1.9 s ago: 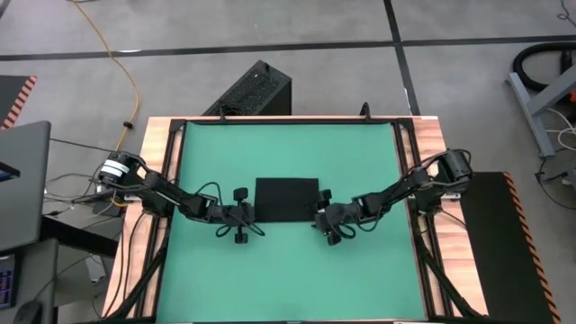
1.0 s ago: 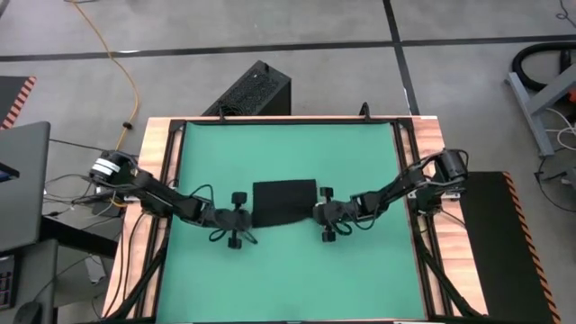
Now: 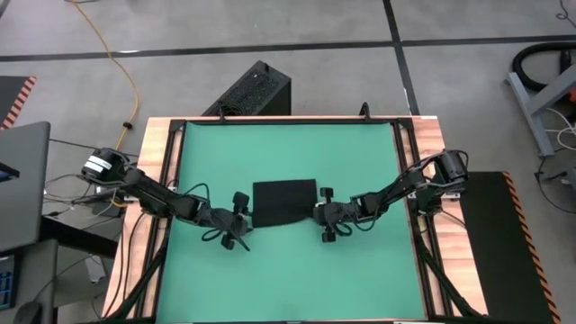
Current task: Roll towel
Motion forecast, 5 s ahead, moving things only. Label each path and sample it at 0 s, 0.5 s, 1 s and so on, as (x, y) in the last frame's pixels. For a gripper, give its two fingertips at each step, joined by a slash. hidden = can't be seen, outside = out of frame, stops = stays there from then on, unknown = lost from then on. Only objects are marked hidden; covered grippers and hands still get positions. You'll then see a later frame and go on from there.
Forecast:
black towel: (284, 202) (284, 202) (286, 202) (291, 201) (295, 202) (298, 203) (300, 201) (302, 200) (304, 199) (307, 198) (312, 197)
robot's left gripper: (258, 217)/(255, 229) (260, 213)/(257, 225) (258, 219)/(257, 222) (263, 222)/(263, 222) (265, 215)/(265, 215) (271, 215)/(271, 215) (273, 209)/(273, 209) (273, 210)/(273, 210) (276, 206)/(276, 206) (280, 205)/(280, 205) (282, 207)/(282, 207)
robot's right gripper: (313, 215)/(313, 213) (313, 215)/(313, 214) (313, 216)/(313, 215) (318, 221)/(318, 219) (315, 221)/(316, 220) (311, 220)/(312, 219) (321, 218)/(322, 217) (324, 214)/(324, 213) (328, 213)/(329, 213) stops

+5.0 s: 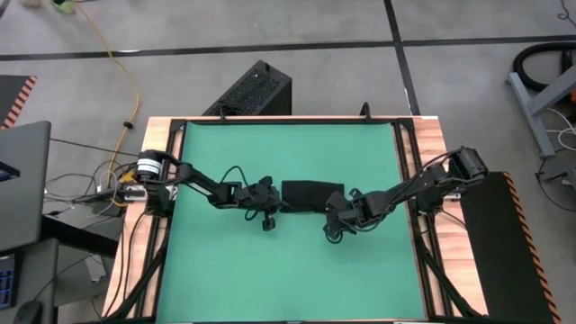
robot's right gripper: (329, 214)/(331, 212) (337, 213)/(341, 207) (331, 209)/(335, 203) (330, 208)/(333, 203) (334, 208)/(337, 204) (333, 210)/(335, 206) (333, 211)/(335, 207) (334, 206)/(337, 201) stops

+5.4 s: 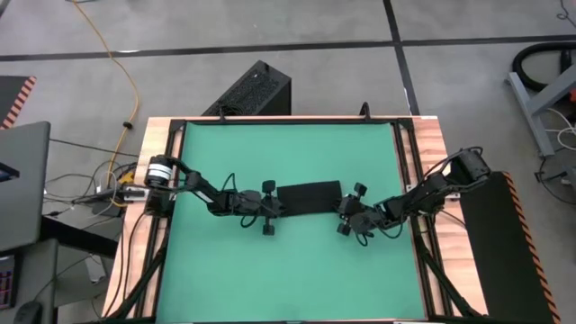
black towel: (310, 198) (310, 198) (310, 198) (307, 195) (307, 195) (306, 195) (305, 196) (301, 199) (296, 204) stops
robot's left gripper: (292, 207)/(292, 207) (286, 207)/(286, 207) (285, 208)/(285, 208) (285, 209)/(285, 209) (283, 212)/(283, 212) (282, 211)/(282, 211) (283, 211)/(283, 211) (265, 210)/(265, 210) (282, 210)/(282, 210) stops
robot's right gripper: (334, 207)/(336, 201) (330, 202)/(334, 193) (329, 212)/(330, 199) (330, 207)/(333, 195) (330, 206)/(333, 193) (329, 205)/(330, 194) (331, 197)/(331, 196) (327, 208)/(327, 207) (317, 212)/(318, 211) (318, 210)/(318, 209) (318, 206)/(321, 196)

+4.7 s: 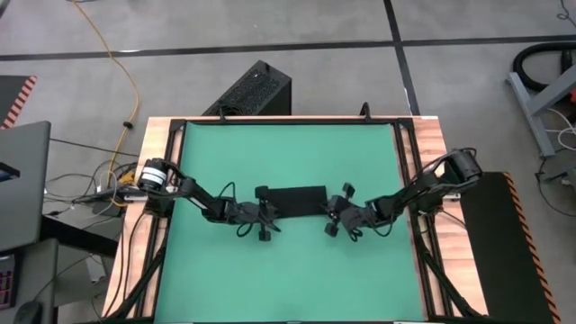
robot's left gripper: (283, 212)/(283, 212) (280, 215)/(280, 215) (279, 217)/(279, 217) (268, 215)/(268, 215) (281, 206)/(281, 206) (289, 214)/(289, 214) (286, 217)/(286, 217) (286, 217)/(286, 217) (286, 217)/(286, 217) (285, 219)/(285, 219) (286, 223)/(286, 223)
robot's right gripper: (318, 206)/(319, 203) (318, 213)/(319, 203) (317, 208)/(317, 207) (314, 215)/(314, 215) (314, 219)/(314, 218) (314, 219)/(314, 219) (316, 215)/(317, 210) (315, 229)/(313, 213) (315, 231)/(313, 216) (316, 226)/(316, 215) (317, 219)/(318, 216)

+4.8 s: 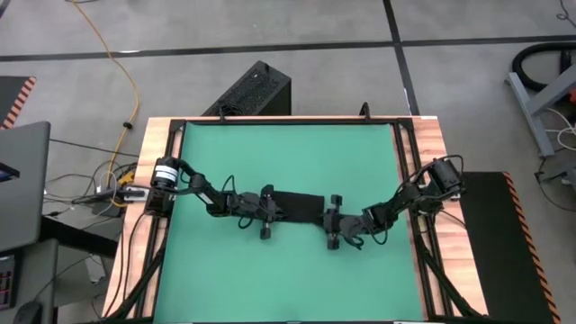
robot's left gripper: (285, 220)/(285, 220) (289, 222)/(289, 222) (280, 211)/(280, 211) (276, 205)/(276, 205) (274, 207)/(274, 207) (273, 211)/(273, 211) (269, 211)/(269, 211) (273, 209)/(273, 209) (278, 209)/(278, 209) stops
robot's right gripper: (317, 220)/(318, 215) (317, 221)/(318, 218) (317, 222)/(318, 219) (317, 223)/(317, 220) (318, 217)/(318, 216) (319, 212)/(320, 211) (323, 209)/(324, 209) (323, 211)/(325, 210) (323, 214)/(325, 214) stops

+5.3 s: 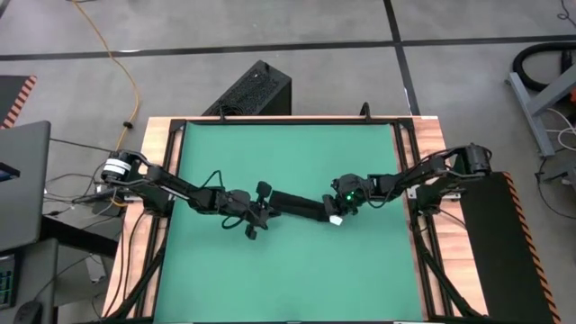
black towel: (302, 206) (302, 205) (303, 204) (304, 202) (304, 200) (304, 198) (305, 198) (305, 197) stops
robot's left gripper: (281, 213)/(281, 213) (281, 213)/(281, 213) (283, 213)/(283, 213) (291, 206)/(291, 206) (291, 203)/(291, 203) (290, 200)/(290, 200) (289, 197)/(289, 197) (290, 200)/(290, 200) (285, 196)/(285, 196) stops
robot's right gripper: (319, 214)/(320, 214) (319, 211)/(320, 211) (319, 208)/(321, 209) (320, 202)/(321, 203) (321, 200)/(323, 201) (321, 195)/(323, 196) (322, 196)/(324, 197) (323, 197)/(324, 198) (324, 191)/(327, 193) (329, 186)/(332, 186) (340, 167)/(343, 166)

